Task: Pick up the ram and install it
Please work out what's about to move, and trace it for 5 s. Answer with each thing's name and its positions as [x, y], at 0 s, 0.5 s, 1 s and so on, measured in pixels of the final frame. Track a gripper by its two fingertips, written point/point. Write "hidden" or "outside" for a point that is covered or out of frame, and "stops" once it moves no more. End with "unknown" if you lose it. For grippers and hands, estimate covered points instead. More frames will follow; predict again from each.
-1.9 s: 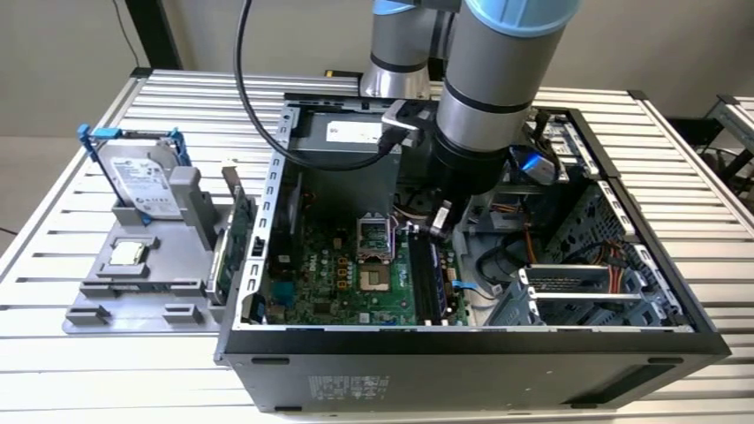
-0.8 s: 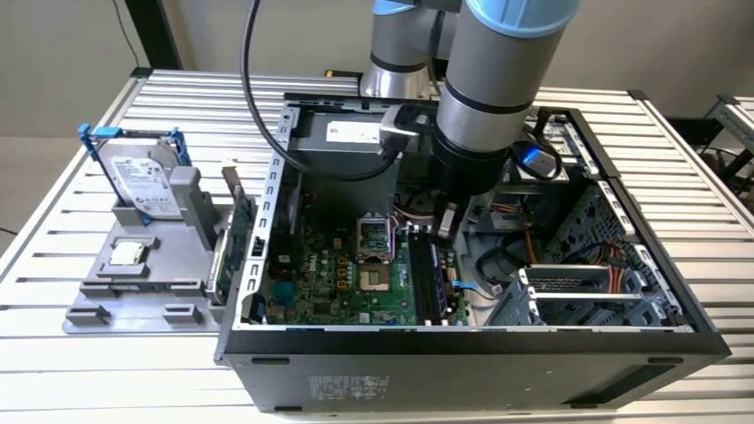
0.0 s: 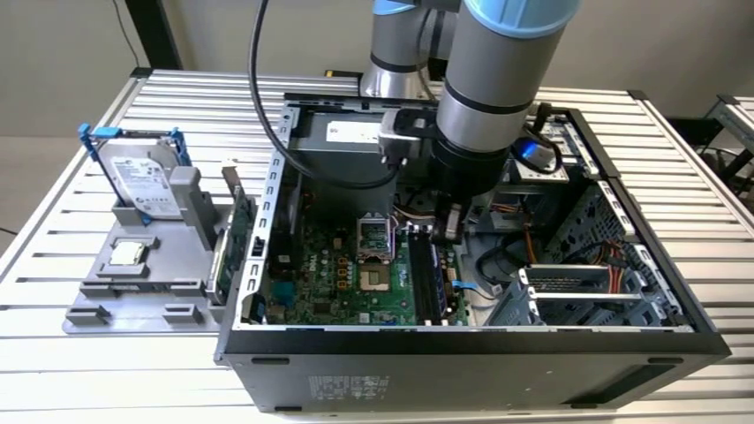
gripper: [439, 240]/[439, 240] [439, 240]/[439, 240] [443, 241]/[443, 241] [443, 243]/[443, 243] [444, 247]/[444, 247] [445, 258]/[445, 258] [443, 262]/[443, 262] [442, 266]/[442, 266] [443, 261]/[443, 261] [447, 251]/[447, 251] [451, 241]/[451, 241]

